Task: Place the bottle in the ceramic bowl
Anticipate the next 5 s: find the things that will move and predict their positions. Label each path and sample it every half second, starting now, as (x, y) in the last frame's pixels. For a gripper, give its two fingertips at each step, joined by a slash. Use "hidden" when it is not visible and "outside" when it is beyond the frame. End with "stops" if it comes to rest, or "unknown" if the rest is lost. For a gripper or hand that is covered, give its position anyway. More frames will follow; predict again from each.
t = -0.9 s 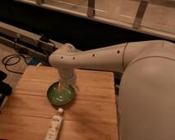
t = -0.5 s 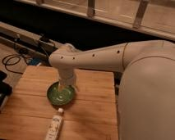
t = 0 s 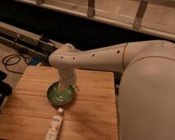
robot's right gripper: (61, 92)/(78, 90) (61, 92)/(78, 90) (61, 92)/(78, 90) (61, 91)/(79, 89) (62, 95)/(79, 92) (62, 95)/(79, 93) (54, 102)/(71, 98) (49, 106)/(67, 102) (49, 108)/(67, 104) (48, 114)/(65, 111) (47, 117)/(65, 113)

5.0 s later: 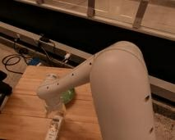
plastic bottle with white label: (54, 127) (54, 127) (54, 127) (52, 128) (58, 120) (65, 111) (69, 104) (64, 98) (59, 92) (58, 90) (57, 90)
robot's right gripper: (47, 117)/(65, 113) (49, 117)/(66, 114) (49, 119)/(66, 117) (51, 121)/(57, 121) (57, 118)/(59, 118) (66, 105)/(69, 105) (70, 94)/(72, 94) (64, 87)/(66, 87) (55, 82)/(57, 81) (51, 83)/(62, 80) (47, 83)/(66, 79)

